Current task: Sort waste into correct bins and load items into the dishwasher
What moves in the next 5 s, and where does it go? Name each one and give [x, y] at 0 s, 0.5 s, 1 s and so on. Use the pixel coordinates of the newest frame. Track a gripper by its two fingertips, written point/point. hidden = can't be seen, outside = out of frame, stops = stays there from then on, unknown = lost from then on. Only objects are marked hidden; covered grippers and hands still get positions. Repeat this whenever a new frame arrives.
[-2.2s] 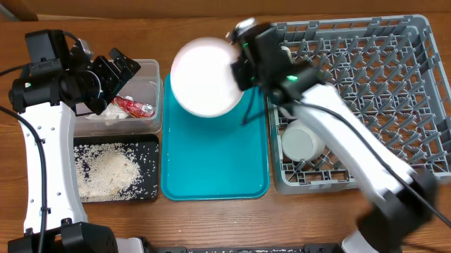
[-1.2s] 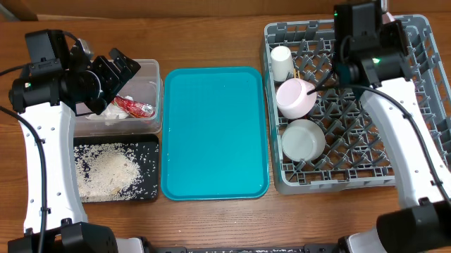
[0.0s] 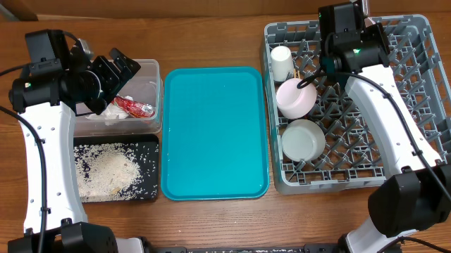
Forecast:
pink plate: [354, 44] [354, 58] [352, 62] [349, 64] stops
robot's right gripper: [382, 42]/[383, 42] [388, 45]/[388, 45] [384, 46]/[384, 46] [380, 47]/[380, 47] [354, 49]/[359, 46] [335, 59]/[353, 48] [272, 71]/[303, 58] [266, 73]/[297, 61] [266, 73]/[296, 61] [290, 50]/[331, 32] [360, 115]/[422, 91]

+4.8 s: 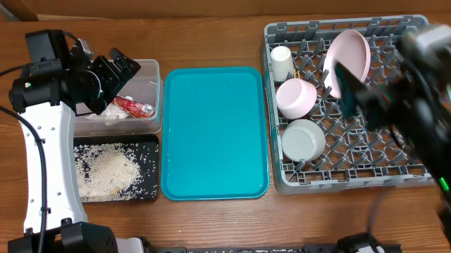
robot's left gripper: [117, 93]/[139, 66] [117, 93]/[139, 66] [117, 93]/[139, 66] [117, 93]/[139, 66] [117, 93]/[139, 66] [117, 93]/[139, 66] [117, 93]/[139, 66] [117, 93]/[139, 66] [117, 91]/[139, 65] [105, 110]/[136, 87] [130, 164]/[159, 151]
robot's right gripper: [340, 69]/[399, 45] [376, 164]/[440, 141] [341, 156]/[393, 138] [328, 142]/[370, 131] [321, 143]/[360, 135] [320, 145]/[357, 140] stops

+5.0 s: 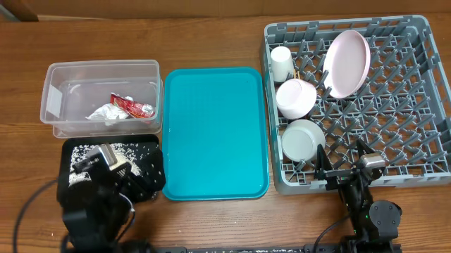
robot's left gripper: [130, 164]/[159, 151] [128, 141]/[158, 141] [119, 143]/[155, 141] [121, 149]/[159, 148] stops

